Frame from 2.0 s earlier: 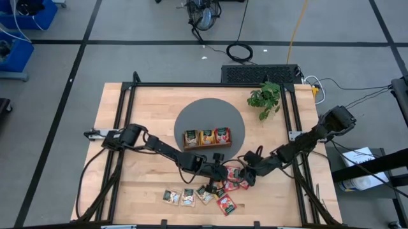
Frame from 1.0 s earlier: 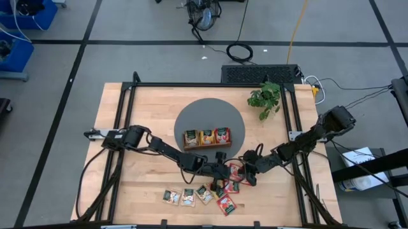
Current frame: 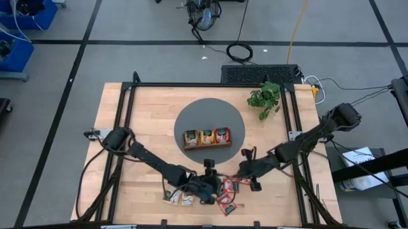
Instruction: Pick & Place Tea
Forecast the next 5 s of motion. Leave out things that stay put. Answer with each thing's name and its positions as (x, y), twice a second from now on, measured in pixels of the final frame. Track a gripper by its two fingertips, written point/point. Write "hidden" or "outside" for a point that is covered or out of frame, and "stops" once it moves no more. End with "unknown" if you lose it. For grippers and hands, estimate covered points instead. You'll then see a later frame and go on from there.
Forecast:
red tea packet: (233, 177) (231, 180) (228, 181) (230, 179) (232, 177) (233, 173) (233, 170) (232, 170) (226, 176) (222, 177) (221, 177)
robot's left gripper: (224, 175)/(224, 182) (224, 172)/(224, 187) (225, 173)/(225, 179) (224, 175)/(224, 176) (225, 175)/(224, 175) (227, 170)/(227, 171) (227, 167)/(227, 168) (227, 167)/(227, 169) (227, 165)/(227, 170) (216, 173)/(215, 177) (210, 173)/(209, 177)
robot's right gripper: (236, 176)/(236, 175) (231, 175)/(231, 175) (230, 176)/(230, 176) (228, 176)/(228, 175) (231, 173)/(231, 166) (240, 172)/(240, 166) (234, 173)/(234, 165) (233, 169)/(233, 166) (232, 169)/(232, 169) (236, 182)/(235, 180) (228, 177)/(228, 176)

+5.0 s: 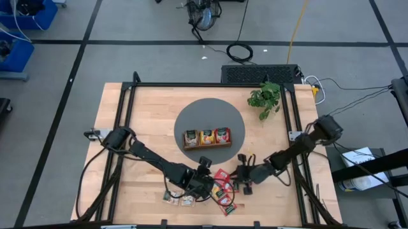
red tea packet: (221, 177) (220, 175) (219, 173) (220, 171) (222, 170) (225, 169) (230, 168) (229, 164) (226, 147) (222, 133) (220, 135)
robot's left gripper: (211, 173)/(209, 177) (215, 170)/(212, 174) (216, 171)/(215, 172) (218, 168)/(218, 168) (221, 169)/(221, 169) (222, 167)/(222, 167) (220, 168)/(220, 171) (203, 181)/(202, 187) (201, 193)/(201, 193) stops
robot's right gripper: (228, 179)/(228, 177) (227, 174)/(227, 174) (226, 175)/(226, 175) (232, 173)/(232, 173) (232, 173)/(232, 165) (227, 171)/(227, 169) (227, 170)/(227, 170) (228, 165)/(228, 165) (227, 148)/(227, 148) (225, 131)/(225, 131) (218, 133)/(218, 133)

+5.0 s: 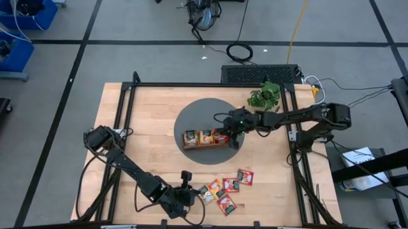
robot's left gripper: (200, 192)/(200, 192) (200, 192)/(200, 192) (202, 188)/(202, 189) (201, 188)/(201, 189) (203, 187)/(203, 188) (197, 201)/(197, 202) (196, 200)/(196, 200) (205, 192)/(205, 193) (209, 185)/(209, 186) (209, 187)/(209, 189) (210, 195)/(209, 197)
robot's right gripper: (218, 132)/(218, 132) (220, 133)/(220, 133) (222, 136)/(222, 134) (226, 140)/(226, 133) (239, 166)/(239, 165) (238, 177)/(238, 177) (223, 195)/(223, 195) (218, 188)/(218, 188) (220, 186)/(220, 186) (214, 182)/(214, 182) (213, 184)/(213, 184)

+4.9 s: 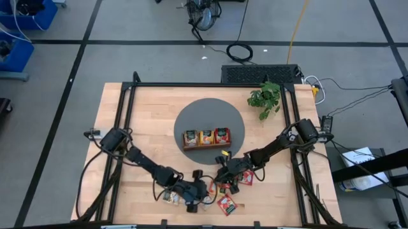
yellow tea packet: (217, 189) (218, 192) (219, 191) (221, 188) (222, 188) (225, 188) (228, 188) (228, 188) (225, 189) stops
red tea packet: (245, 177) (245, 177) hidden hidden (240, 168) (240, 168) (240, 168) (238, 167) (234, 167) stops
red tea packet: (229, 183) hidden hidden hidden (242, 178) (243, 178) (243, 179) stops
robot's left gripper: (209, 194)/(209, 196) (212, 189)/(212, 190) (213, 187)/(213, 188) (214, 189)/(214, 190) (213, 188)/(213, 189) (213, 188)/(212, 189) (214, 188)/(213, 189) (212, 187)/(212, 188) (212, 187)/(212, 189) (213, 194)/(213, 196) (216, 190)/(216, 191)
robot's right gripper: (213, 182)/(213, 182) (215, 185)/(215, 185) (222, 177)/(222, 177) (228, 170)/(228, 170) (236, 185)/(236, 185) (233, 185)/(232, 183) (236, 187)/(236, 184) (241, 190)/(241, 189) (234, 186)/(234, 186) (226, 183)/(226, 183) (227, 182)/(227, 182)

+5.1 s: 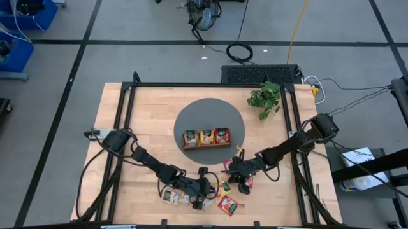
yellow tea packet: (222, 189) (225, 187) (225, 190) (225, 190) (225, 191) (225, 190) (225, 187) (225, 182) (214, 153) (206, 134) (205, 135)
robot's left gripper: (216, 190)/(216, 192) (216, 188)/(216, 190) (218, 189)/(218, 190) (218, 189)/(218, 190) (218, 189)/(218, 190) (218, 188)/(218, 190) (218, 188)/(218, 189) (217, 189)/(217, 191) (201, 198)/(201, 200) (194, 207)/(194, 208) (194, 208)/(193, 209)
robot's right gripper: (228, 183)/(228, 183) (230, 186)/(230, 185) (230, 195)/(230, 195) (231, 196)/(230, 191) (232, 192)/(231, 188) (229, 187)/(229, 183) (229, 185)/(229, 185) (228, 181)/(228, 181) (227, 155)/(227, 155) (214, 130)/(214, 130) (212, 134)/(212, 134)

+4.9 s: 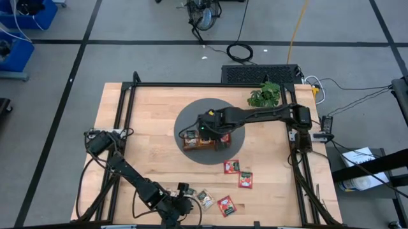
robot's right gripper: (211, 134)/(211, 134) (210, 135)/(210, 135) (209, 133)/(209, 133) (204, 136)/(202, 131) (206, 136)/(204, 130) (211, 139)/(209, 133) (210, 134)/(209, 128) (207, 137)/(205, 132) (205, 140)/(204, 137) stops

